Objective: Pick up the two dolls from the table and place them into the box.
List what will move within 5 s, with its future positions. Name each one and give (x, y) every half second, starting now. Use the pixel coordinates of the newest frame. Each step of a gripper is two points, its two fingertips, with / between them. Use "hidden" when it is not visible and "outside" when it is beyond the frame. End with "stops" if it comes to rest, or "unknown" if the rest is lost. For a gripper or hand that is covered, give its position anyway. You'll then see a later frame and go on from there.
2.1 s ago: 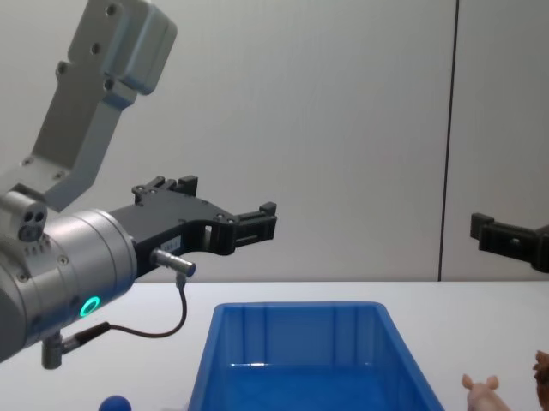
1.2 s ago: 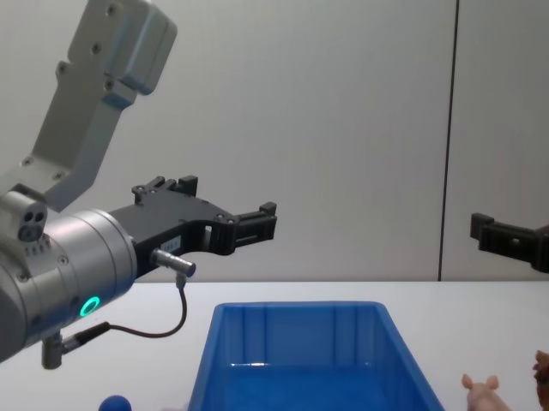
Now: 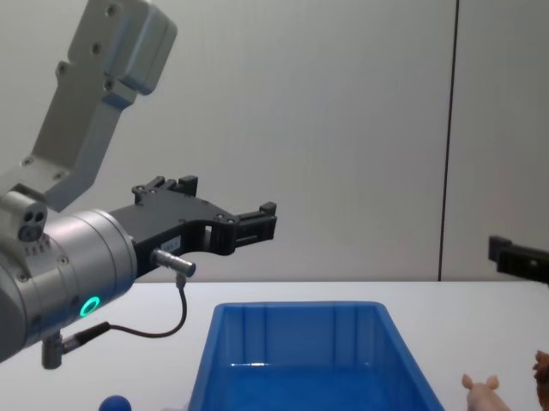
brown toy lion: (544, 382) (544, 382) (544, 382) (544, 382) (544, 378) (539, 349) (498, 303) (411, 318) (306, 373) (277, 383) (274, 383)
right gripper: (494, 249)/(547, 236) (530, 313)/(547, 298) outside outside outside outside (472, 322)/(507, 311) (427, 320)/(466, 307) (352, 317)/(397, 299) (347, 313)/(414, 292) (395, 318)/(472, 297)

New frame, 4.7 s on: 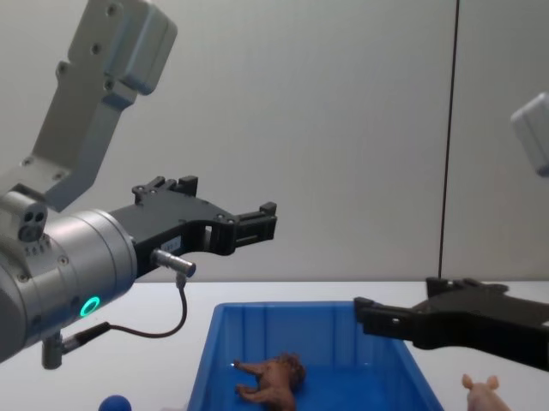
pink toy pig: (486, 398) (486, 398) (486, 398) (486, 398) (486, 398) (484, 398) (495, 369) (441, 376) (387, 382) (355, 387) (354, 388)
right gripper: (359, 310)/(432, 289) (419, 323)/(499, 302) (454, 362)/(538, 340) (465, 403)/(547, 380) outside outside (479, 396)/(528, 386) (419, 363)/(473, 350) (360, 329)/(418, 314) (341, 307)/(408, 290) (387, 302)/(465, 287)

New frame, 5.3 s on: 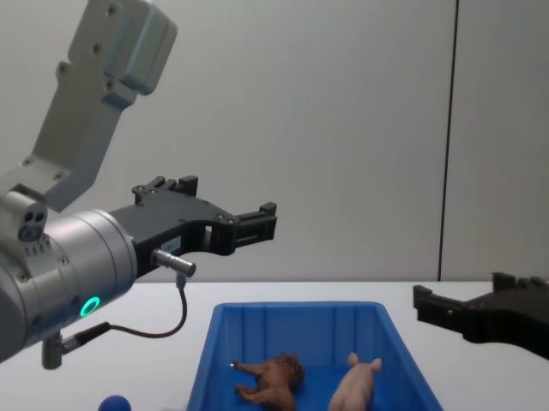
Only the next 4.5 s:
rounded blue toy: (115, 405) (115, 405) (115, 405) (115, 405) (115, 405) (113, 405) (113, 390) (134, 341) (194, 269) (253, 247)
left gripper: (270, 219)/(190, 190) (244, 248)/(163, 220) (201, 302)/(117, 278) (167, 360)/(82, 338) (153, 396)/(77, 379) (142, 409)/(88, 404) (135, 390)/(100, 387) (151, 331)/(118, 325) (210, 259)/(178, 252) (273, 235)/(238, 224)
right gripper: (419, 298)/(498, 285) (435, 296)/(517, 284) (442, 295)/(524, 283) stops

